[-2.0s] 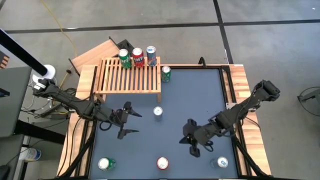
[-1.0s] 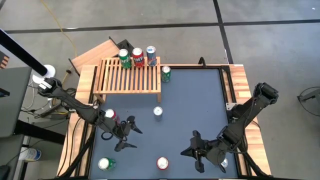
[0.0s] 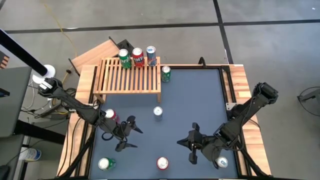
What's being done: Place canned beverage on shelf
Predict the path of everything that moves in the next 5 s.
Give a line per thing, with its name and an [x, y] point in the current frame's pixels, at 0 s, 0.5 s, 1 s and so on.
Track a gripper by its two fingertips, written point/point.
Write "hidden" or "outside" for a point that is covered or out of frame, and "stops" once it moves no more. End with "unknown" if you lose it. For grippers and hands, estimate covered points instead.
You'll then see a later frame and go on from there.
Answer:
blue soda can: [158, 114] [158, 114] [158, 114] [158, 114] [158, 114] [158, 114] [158, 114] [158, 113] [158, 112] [159, 117] [154, 125]
robot's left gripper: [143, 134]/[138, 147] [145, 127]/[142, 141] [148, 119]/[147, 133] [155, 113]/[155, 127] [157, 109]/[158, 122] [157, 107]/[158, 120] [156, 105]/[158, 118] [159, 104]/[163, 115] [160, 103]/[164, 113] [163, 112]/[164, 119] [161, 126]/[158, 133]
robot's right gripper: [178, 143]/[178, 143] [176, 142]/[176, 142] [171, 147]/[171, 147] [171, 149]/[171, 149] [173, 142]/[173, 142] [174, 124]/[174, 124] [174, 125]/[174, 125] [173, 122]/[173, 122] [173, 118]/[173, 118] stops

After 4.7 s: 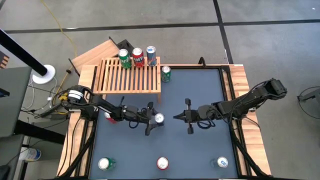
blue soda can: [159, 120] [149, 129] [147, 130] [148, 131] [149, 132] [149, 135] stops
robot's left gripper: [164, 117]/[164, 125] [156, 129]/[150, 136] [152, 130]/[146, 136] [155, 130]/[149, 136] [154, 134]/[148, 140] [156, 135]/[149, 142] [156, 133]/[148, 142] [155, 125]/[148, 135] [149, 115]/[145, 125] [144, 119]/[147, 129] [151, 126]/[156, 136]
robot's right gripper: [173, 118]/[173, 118] [173, 117]/[173, 117] [173, 117]/[173, 117] [173, 117]/[173, 117] [173, 116]/[173, 116] [173, 116]/[173, 116] [173, 117]/[173, 117] [174, 117]/[174, 117] [174, 117]/[174, 117] [174, 120]/[174, 120] [177, 126]/[177, 126]

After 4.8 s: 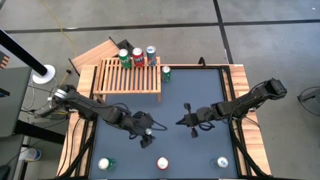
blue soda can: [147, 135] [147, 135] [147, 135] [147, 135] [147, 135] [147, 135] [151, 126] [154, 117] [153, 104] [147, 82] [145, 75]
robot's left gripper: [152, 127]/[155, 138] [148, 126]/[155, 134] [144, 128]/[152, 135] [145, 130]/[153, 138] [145, 130]/[152, 138] [145, 131]/[151, 137] [145, 132]/[151, 138] [152, 122]/[156, 130] [149, 92]/[153, 100] [144, 75]/[147, 82] [141, 68]/[144, 75]
robot's right gripper: [176, 124]/[176, 124] [178, 127]/[178, 127] [178, 127]/[178, 127] [178, 127]/[178, 127] [178, 127]/[178, 127] [178, 127]/[178, 127] [178, 127]/[178, 127] [178, 127]/[178, 127] [178, 127]/[178, 127] [174, 115]/[174, 115] [170, 99]/[170, 99]

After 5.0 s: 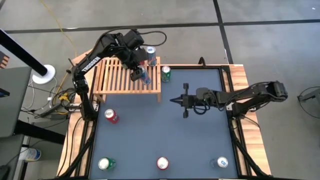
robot's left gripper: [141, 68]/[144, 75] [144, 68]/[146, 75] [143, 68]/[145, 75] [142, 67]/[145, 75] [141, 65]/[144, 74] [138, 63]/[142, 72] [124, 59]/[131, 67] [114, 70]/[121, 78] [114, 76]/[121, 83] [115, 76]/[122, 83] [116, 78]/[122, 85]
robot's right gripper: [170, 99]/[170, 99] [170, 83]/[170, 83] [171, 81]/[171, 81] [171, 81]/[171, 81] [171, 81]/[171, 81] [171, 81]/[171, 81] [171, 81]/[171, 81] [161, 77]/[162, 75] [154, 81]/[154, 71] [148, 82]/[149, 70] [145, 79]/[147, 68]

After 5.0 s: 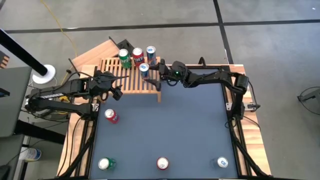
blue soda can: [145, 73] [145, 73] [147, 71] [158, 66] [155, 64] [153, 67] stops
robot's right gripper: [145, 79]/[147, 68] [143, 77]/[145, 69] [145, 76]/[147, 70] [153, 70]/[156, 64] [152, 68]/[156, 63] [149, 71]/[154, 66] [149, 70]/[154, 65] [148, 72]/[153, 66] stops

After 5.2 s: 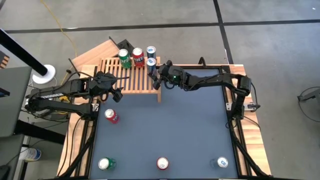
robot's left gripper: [117, 80]/[124, 87] [117, 80]/[124, 87] [117, 80]/[124, 87] [118, 80]/[124, 88] [118, 80]/[124, 88] [119, 82]/[124, 90] [119, 84]/[125, 91] [121, 88]/[126, 95] [123, 94]/[128, 101] [126, 98]/[130, 105] [125, 98]/[129, 106]
robot's right gripper: [149, 74]/[154, 66] [150, 73]/[155, 66] [150, 76]/[154, 69] [150, 77]/[155, 69] [154, 77]/[159, 69] [171, 87]/[174, 78] [185, 97]/[187, 89] [178, 101]/[180, 92] [170, 83]/[174, 76] [165, 72]/[170, 64] [162, 75]/[166, 66]

